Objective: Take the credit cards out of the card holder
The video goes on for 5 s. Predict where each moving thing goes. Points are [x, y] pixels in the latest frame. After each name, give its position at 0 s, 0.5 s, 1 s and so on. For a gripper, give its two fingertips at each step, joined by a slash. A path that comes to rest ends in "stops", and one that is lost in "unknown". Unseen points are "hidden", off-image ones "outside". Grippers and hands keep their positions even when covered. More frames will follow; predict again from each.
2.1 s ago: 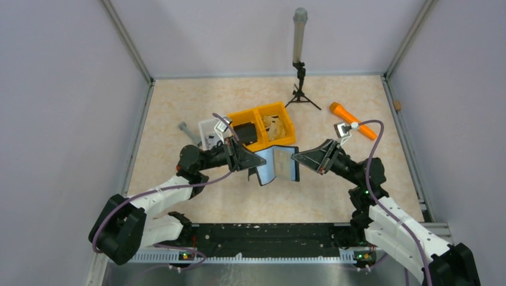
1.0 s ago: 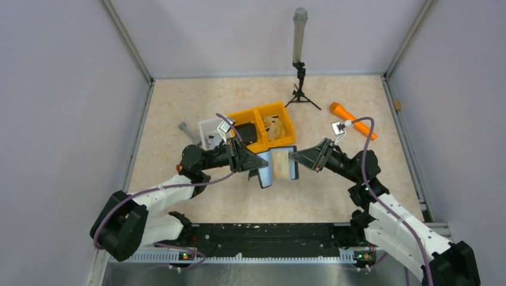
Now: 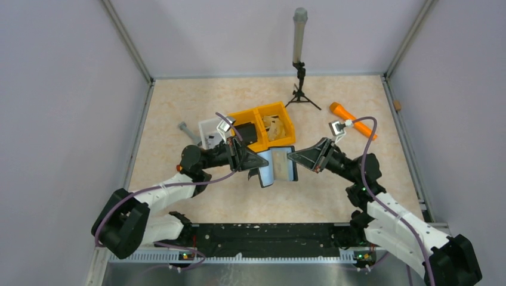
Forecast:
robot's left gripper: [268, 161]/[268, 161] [269, 161]/[269, 161] [269, 161]/[269, 161] [268, 158]/[269, 163] [271, 160]/[275, 168] [270, 161]/[279, 166] [269, 161]/[280, 163] [270, 162]/[280, 163] [271, 162]/[280, 163] [269, 162]/[277, 164] [267, 163]/[275, 165]
robot's right gripper: [287, 154]/[287, 154] [283, 154]/[283, 154] [281, 159]/[281, 159] [282, 160]/[283, 160] [277, 162]/[278, 162] [275, 164]/[276, 164] [276, 166]/[277, 166] [277, 166]/[278, 166] [277, 166]/[278, 166] [274, 167]/[275, 167] [273, 167]/[273, 167]

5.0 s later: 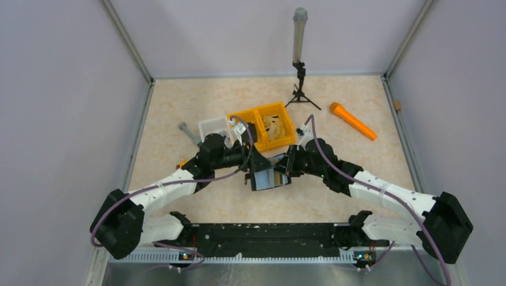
gold credit card: [275, 173] [275, 173] [275, 174] [276, 175] [272, 174] [264, 171] [260, 171] stops
robot's left gripper: [267, 162]/[274, 165] [269, 162]/[273, 163] [270, 162]/[270, 162] [268, 162]/[268, 162] [267, 161]/[267, 161] [260, 159]/[261, 159] [257, 161]/[259, 162] [257, 161]/[257, 161] [257, 159]/[257, 159] stops
robot's right gripper: [272, 167]/[273, 167] [273, 167]/[273, 167] [273, 169]/[274, 169] [270, 168]/[277, 169] [270, 168]/[278, 168] [279, 168]/[279, 168] [278, 170]/[278, 170] [279, 169]/[281, 169] [283, 166]/[295, 165] [275, 163]/[279, 161] [270, 168]/[271, 166]

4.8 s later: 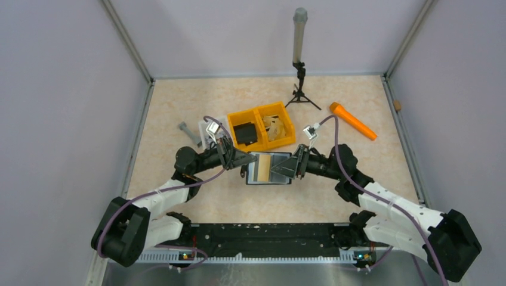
black card holder with light blue sleeves: [269, 168] [268, 167] [267, 166] [267, 167] [269, 166] [268, 166] [268, 165] [267, 164] [264, 162] [252, 160] [238, 160]
gold credit card: [262, 168] [262, 167] [261, 167] [262, 167] [262, 166] [265, 167] [265, 166] [264, 165] [266, 164] [275, 157] [284, 137]
robot's left gripper: [256, 156]/[256, 156] [255, 155]/[255, 155] [255, 155]/[255, 155] [255, 156]/[255, 156] [255, 155]/[255, 155] [254, 155]/[254, 155] [254, 155]/[254, 155] [254, 153]/[254, 153] [253, 153]/[253, 153] [244, 151]/[244, 151] [233, 146]/[233, 146]
robot's right gripper: [270, 168]/[272, 167] [269, 166]/[269, 165] [268, 168]/[270, 166] [267, 168]/[267, 167] [268, 164]/[268, 164] [273, 165]/[273, 165] [269, 166]/[269, 165] [268, 165]/[268, 163] [268, 163]/[268, 163] [280, 163]/[280, 163] [289, 143]/[289, 143]

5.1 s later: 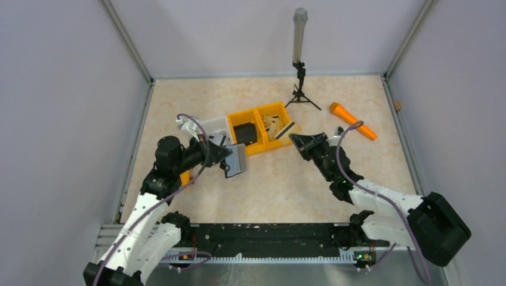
black card holder with light blue sleeves: [234, 160] [230, 163] [231, 164] [232, 165] [235, 166] [240, 165] [247, 161] [253, 157] [256, 159] [258, 161] [260, 161]
gold credit card: [286, 131] [277, 114] [273, 117] [271, 121] stops
robot's left gripper: [231, 150]/[231, 150] [226, 154]/[226, 154] [226, 155]/[226, 155] [226, 156]/[226, 156] [227, 156]/[227, 156] [233, 156]/[233, 156] [238, 149]/[238, 149] [240, 146]/[240, 146] [241, 149]/[241, 149] [242, 151]/[241, 151] [225, 147]/[234, 149]
robot's right gripper: [291, 134]/[291, 134] [279, 118]/[279, 118] [276, 119]/[276, 119] [276, 122]/[276, 125] [273, 121]/[274, 128] [270, 139]/[277, 143] [273, 161]/[277, 160] [274, 158]/[272, 157] [273, 155]/[272, 155] [273, 155]/[273, 155] [276, 156]/[276, 155]

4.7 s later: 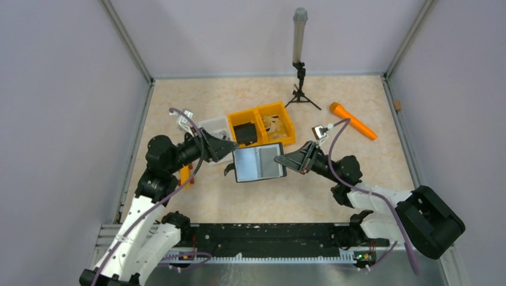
robot's left gripper: [230, 141]/[237, 143] [232, 151]/[234, 151] [256, 163]/[260, 164] [261, 160]/[264, 160] [252, 160]/[257, 161] [229, 153]/[242, 157] [240, 151]/[245, 157] [244, 154]/[244, 154] stops

